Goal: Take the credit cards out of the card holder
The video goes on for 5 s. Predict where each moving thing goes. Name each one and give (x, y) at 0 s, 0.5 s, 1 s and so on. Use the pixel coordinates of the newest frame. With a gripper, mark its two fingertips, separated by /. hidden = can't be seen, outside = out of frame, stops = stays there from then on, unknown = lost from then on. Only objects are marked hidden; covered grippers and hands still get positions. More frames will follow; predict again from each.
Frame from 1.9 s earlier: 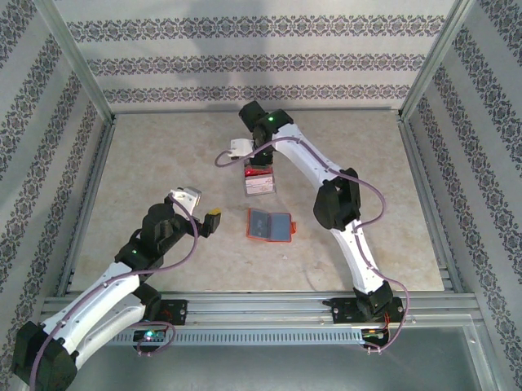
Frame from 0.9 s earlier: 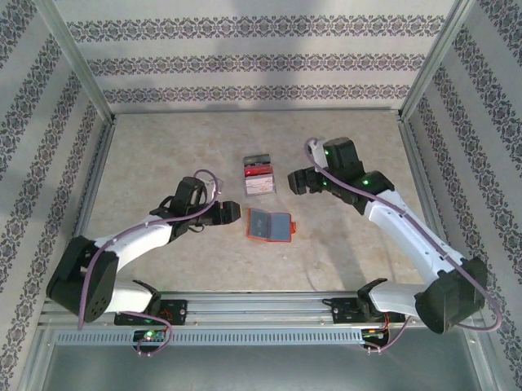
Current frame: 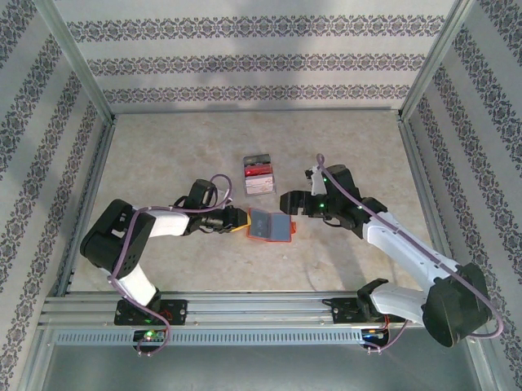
robot's right gripper: (279, 204)/(297, 205) (270, 214)/(288, 215) (258, 227)/(274, 229) (252, 229)/(269, 230) (253, 230)/(268, 231) (256, 231)/(270, 231) (267, 229)/(282, 228) (282, 228)/(296, 227) (259, 226)/(275, 223) (256, 236)/(273, 229) (259, 234)/(275, 228)

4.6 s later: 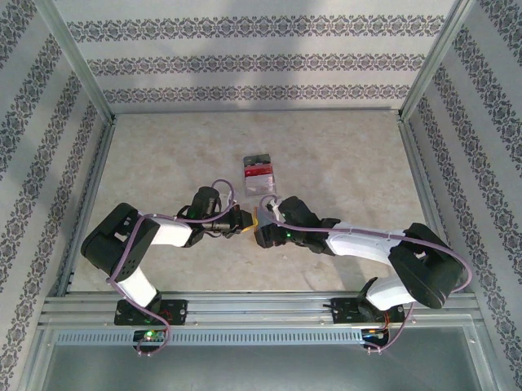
robot's left gripper: (257, 222)/(258, 222) (257, 221)/(257, 221) (256, 221)/(257, 221) (255, 223)/(255, 223) (254, 224)/(254, 224) (254, 223)/(254, 223) (253, 224)/(254, 224) (249, 226)/(250, 226) (248, 228)/(249, 227) (244, 223)/(251, 218) (249, 223)/(254, 219)
robot's right gripper: (256, 236)/(273, 228) (259, 235)/(275, 228) (270, 233)/(285, 228) (285, 231)/(300, 229) (294, 231)/(308, 231) (292, 212)/(300, 213) (268, 222)/(272, 223) (274, 228)/(275, 229) stops

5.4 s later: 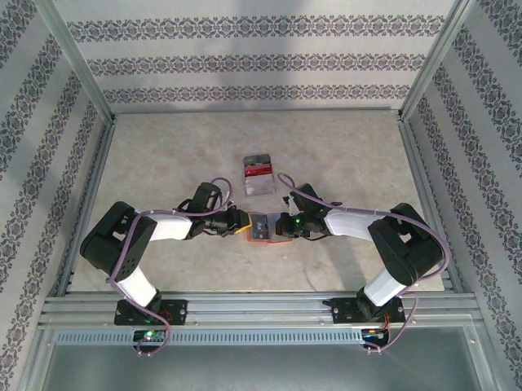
black VIP card: (260, 227) (260, 229) (259, 230) (258, 230) (258, 231) (258, 231) (258, 231) (258, 231) (262, 230) (271, 226) (281, 208)
robot's left gripper: (250, 224)/(253, 223) (249, 228)/(249, 228) (249, 228)/(250, 228) (249, 229)/(249, 229) (249, 229)/(249, 229) (248, 230)/(249, 230) (249, 230)/(249, 230) (249, 230)/(249, 230) (248, 230)/(249, 230) (248, 230)/(250, 228) (233, 209)/(239, 205)
robot's right gripper: (275, 232)/(276, 232) (276, 231)/(277, 231) (269, 215)/(272, 216) (259, 223)/(262, 224) (265, 229)/(269, 230) (264, 230)/(268, 231) (263, 230)/(265, 231) (264, 230)/(265, 230) (269, 230)/(269, 230) (278, 226)/(278, 226) (286, 212)/(286, 212)

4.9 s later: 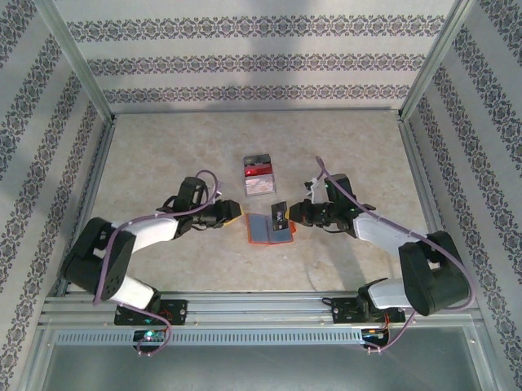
black VIP card: (280, 216) (284, 178) (281, 138) (272, 128) (268, 125) (265, 125) (265, 129) (268, 145) (262, 168) (253, 186) (250, 190)
robot's left gripper: (238, 216)/(244, 212) (215, 178)/(225, 177) (224, 149)/(228, 152) (250, 140)/(251, 146) (259, 141)/(260, 143) (259, 140)/(259, 141) (259, 142)/(259, 142) (255, 155)/(256, 155) (248, 174)/(248, 174) (234, 194)/(234, 195) (233, 195)/(233, 195)
robot's right gripper: (285, 216)/(285, 216) (290, 180)/(290, 180) (287, 146)/(287, 146) (280, 134)/(280, 134) (273, 135)/(273, 135) (271, 136)/(271, 136) (271, 137)/(273, 136) (306, 147)/(316, 143) (312, 168)/(332, 149) (299, 189)/(314, 156) (270, 203)/(270, 174)

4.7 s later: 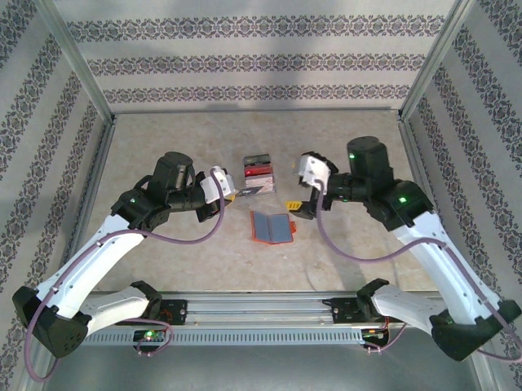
black VIP card: (250, 191) (251, 190) (253, 188) (253, 187) (254, 177) (256, 165) stops
robot's left gripper: (233, 195)/(233, 196) (235, 193)/(235, 193) (237, 191)/(237, 192) (238, 189)/(238, 189) (222, 183)/(230, 200) (198, 190)/(217, 205) (194, 188)/(217, 202) stops
robot's right gripper: (285, 203)/(292, 169) (261, 199)/(260, 173) (253, 191)/(251, 178) (252, 187)/(252, 185) (256, 178)/(256, 178) (256, 158)/(256, 158) (258, 154)/(258, 154) (258, 157)/(258, 157) stops

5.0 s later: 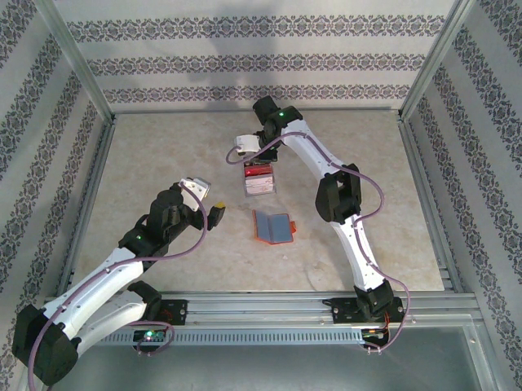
robot's left gripper: (193, 187)/(220, 203) (193, 187)/(221, 202) (190, 184)/(219, 198) (174, 179)/(205, 189) (150, 171)/(184, 173) (147, 179)/(179, 176) (139, 184)/(170, 178) (138, 188)/(167, 181) (136, 191)/(165, 185) (139, 191)/(167, 186) (151, 183)/(179, 183)
robot's right gripper: (256, 159)/(256, 157) (255, 158)/(255, 154) (257, 140)/(258, 131) (277, 154)/(290, 135) (300, 182)/(328, 167) (325, 190)/(355, 185) (342, 185)/(372, 187) (341, 181)/(370, 182) (334, 178)/(362, 176) (338, 176)/(366, 176) (338, 176)/(366, 176)

